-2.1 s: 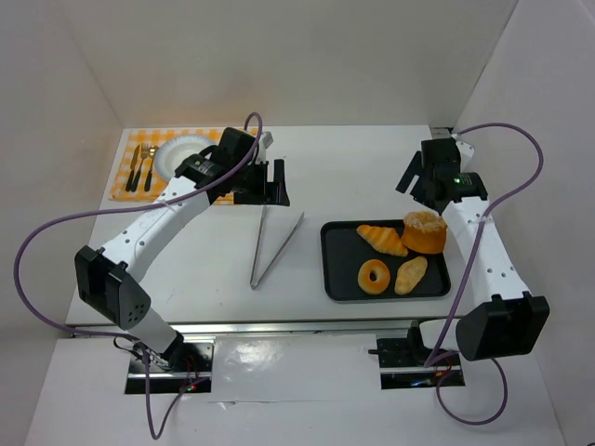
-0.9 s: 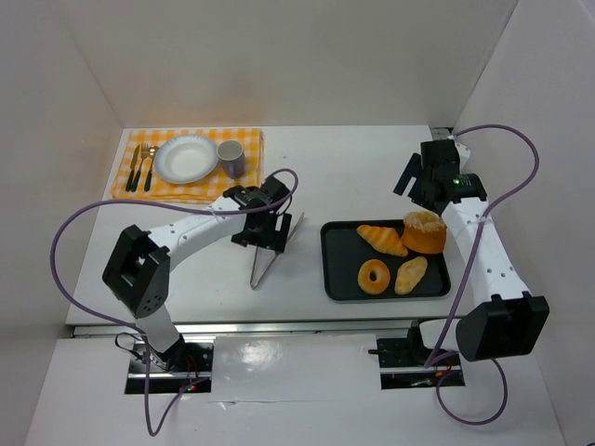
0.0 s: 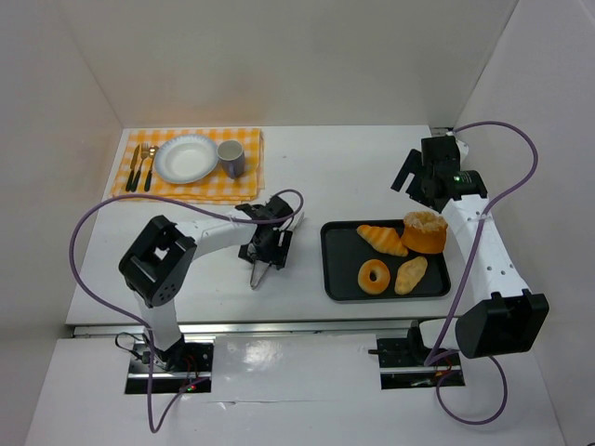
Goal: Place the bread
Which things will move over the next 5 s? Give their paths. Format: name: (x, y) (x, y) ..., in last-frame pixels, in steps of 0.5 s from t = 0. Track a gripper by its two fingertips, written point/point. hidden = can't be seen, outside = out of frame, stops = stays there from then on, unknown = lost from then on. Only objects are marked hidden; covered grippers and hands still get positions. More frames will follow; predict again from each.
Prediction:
metal tongs: (272, 245) (289, 235) (316, 242) (339, 262) (343, 270) (332, 262) (256, 187) (162, 156) (160, 161) (186, 136) (240, 150)
ring-shaped bagel: (374, 277) (374, 277) (374, 277) (374, 277) (374, 276) (364, 263) (278, 176) (174, 140) (170, 150) (180, 157) (183, 159)
robot's left gripper: (252, 261)/(277, 266) (273, 245)/(278, 247) (304, 275)/(316, 283) (320, 266)/(334, 274) (323, 276)/(336, 283) (329, 272)/(334, 275) (267, 204)/(272, 204) (150, 160)/(154, 157) (161, 169)/(164, 165) (153, 163)/(164, 151) (259, 163)/(272, 161)
robot's right gripper: (400, 188)/(431, 203) (398, 187)/(429, 203) (400, 163)/(431, 180) stops

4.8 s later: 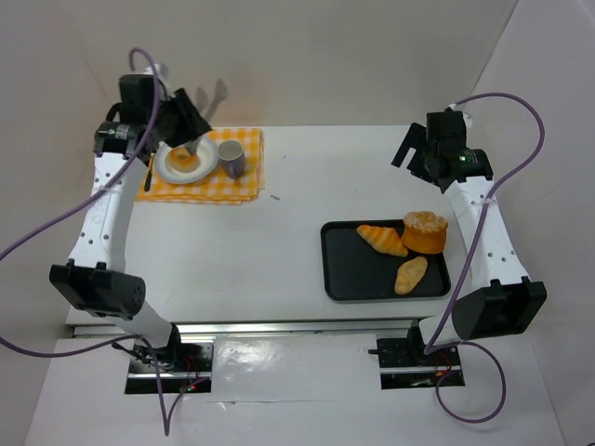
metal tongs: (203, 116) (299, 202) (354, 235) (356, 238) (356, 242) (350, 237) (333, 237) (328, 237) (326, 240) (328, 240) (332, 241)
striped croissant: (383, 240) (383, 240) (384, 240) (384, 240) (385, 239) (378, 239) (350, 232) (346, 231) (346, 231) (347, 231) (354, 231)
robot's left gripper: (195, 134)/(209, 127) (308, 230)/(320, 230) (343, 240)/(356, 242) (340, 244)/(355, 247) (347, 251)/(354, 254) (340, 240)/(346, 242) (322, 242)/(328, 244) (310, 239)/(323, 245) (303, 241)/(322, 250) (310, 249)/(327, 259) (320, 252)/(326, 255)

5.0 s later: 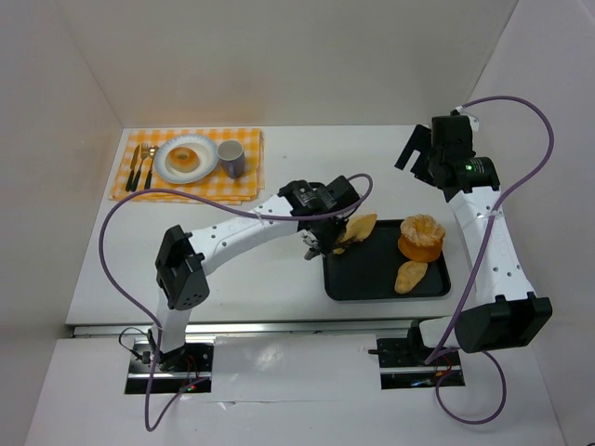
metal tongs: (332, 241) (242, 174) (182, 152) (185, 156) (193, 157) (194, 152) (210, 160) (258, 206) (268, 223) (258, 231) (258, 231)
striped croissant: (354, 231) (256, 151) (187, 129) (189, 142) (194, 146) (200, 149) stops
robot's left gripper: (322, 251)/(326, 254) (279, 185)/(285, 186) (169, 165)/(175, 162) (181, 168)/(186, 166) (189, 169)/(198, 165) (184, 166)/(199, 159) (212, 155)/(228, 154) (259, 223)/(273, 226) (250, 231)/(268, 235) (251, 221)/(275, 227) (247, 173)/(273, 177)

